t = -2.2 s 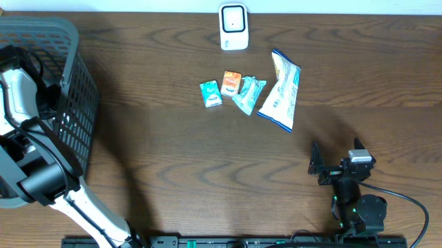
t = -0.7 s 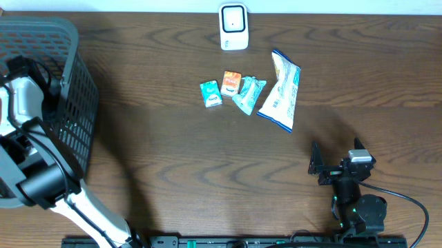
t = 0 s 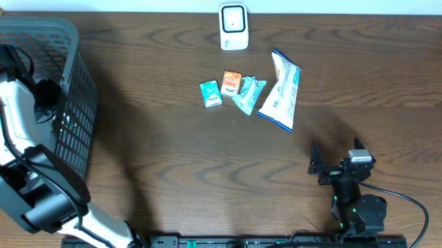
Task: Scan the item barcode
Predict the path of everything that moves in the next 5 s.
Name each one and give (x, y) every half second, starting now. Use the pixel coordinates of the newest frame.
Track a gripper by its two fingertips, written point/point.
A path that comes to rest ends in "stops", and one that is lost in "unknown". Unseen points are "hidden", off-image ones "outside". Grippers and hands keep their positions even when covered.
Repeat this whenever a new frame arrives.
robot's left gripper: (37, 122)/(61, 104) (45, 134)/(68, 115) (50, 128)/(72, 110) (59, 134)/(77, 119) (60, 134)/(76, 121) (1, 87)/(22, 68) (107, 48)/(129, 39) (169, 80)/(189, 77) (169, 96)/(195, 94) (140, 84)/(175, 78) (129, 105)/(167, 99)

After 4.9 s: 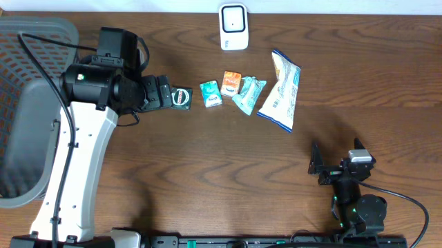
white and yellow snack bag: (282, 92) (282, 92) (282, 92) (282, 92) (282, 92) (277, 93) (278, 97) (290, 103) stops
robot's right gripper: (314, 142)/(352, 139) (310, 141)/(342, 135) (312, 154)/(344, 130) (305, 91)/(342, 77) (284, 76)/(299, 75) (289, 79)/(292, 80) (279, 96)/(279, 96) (299, 91)/(300, 91) (281, 123)/(281, 123) (290, 80)/(291, 80) (290, 78)/(291, 78)

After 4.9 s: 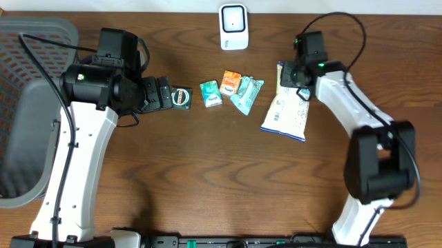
white and yellow snack bag: (289, 103) (288, 102) (289, 102) (289, 102) (291, 101) (304, 96) (316, 102) (281, 101) (281, 115) (280, 118) (279, 118)
robot's right gripper: (290, 76)/(291, 76) (295, 81)/(306, 83) (294, 98)/(324, 106) (295, 101)/(316, 113) (294, 111)/(295, 112) (313, 102)/(313, 102) (322, 111)/(322, 111) (293, 114)/(294, 114) (279, 117)/(290, 113) (291, 109)/(319, 114) (277, 112)/(295, 118)

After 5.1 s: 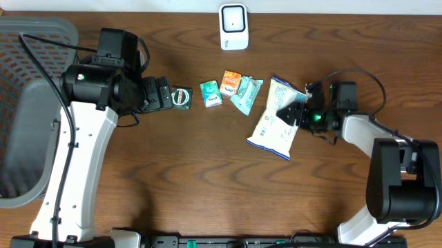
white and yellow snack bag: (279, 118) (286, 116) (323, 99) (305, 101) (296, 117) (295, 116) (296, 111) (287, 44) (246, 24) (256, 16) (336, 40)
robot's right gripper: (279, 115)/(290, 120) (293, 112)/(293, 112) (330, 99)/(330, 99) (299, 111)/(311, 106) (265, 104)/(292, 92) (290, 107)/(319, 105) (297, 114)/(297, 114) (292, 25)/(292, 25) (244, 15)/(244, 15) (243, 7)/(243, 7) (360, 26)/(360, 26)

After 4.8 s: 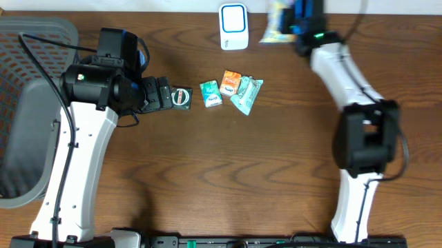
white and yellow snack bag: (285, 13) (413, 79) (419, 80) (425, 82) stops
light teal wipes packet: (247, 94) (247, 94) (247, 94) (247, 94) (247, 94) (247, 94) (247, 94) (247, 94) (247, 94) (247, 94) (252, 102)
robot's right gripper: (296, 11)/(296, 12) (403, 61)/(434, 64) (355, 46)/(383, 51) (266, 82)/(290, 86) (237, 108)/(262, 109) (234, 113)/(259, 113) (232, 111)/(257, 114) (222, 116)/(248, 117) (225, 100)/(246, 102) (248, 90)/(248, 90) (248, 99)/(248, 99)

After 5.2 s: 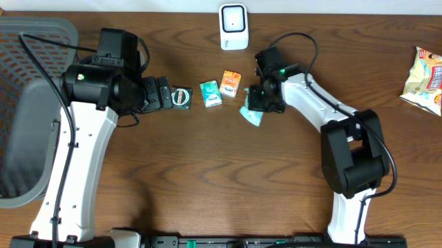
light teal wipes packet: (255, 106) (262, 114) (262, 113) (261, 112) (261, 112) (261, 112) (264, 118) (269, 126) stops
robot's right gripper: (258, 109)/(258, 109) (269, 97)/(269, 97) (263, 104)/(263, 104) (263, 93)/(263, 93) (260, 114)/(269, 113) (265, 116)/(265, 116) (260, 119)/(260, 119) (269, 126)/(275, 126) (284, 124)/(303, 126) (278, 144)/(286, 146) (278, 146)/(278, 146)

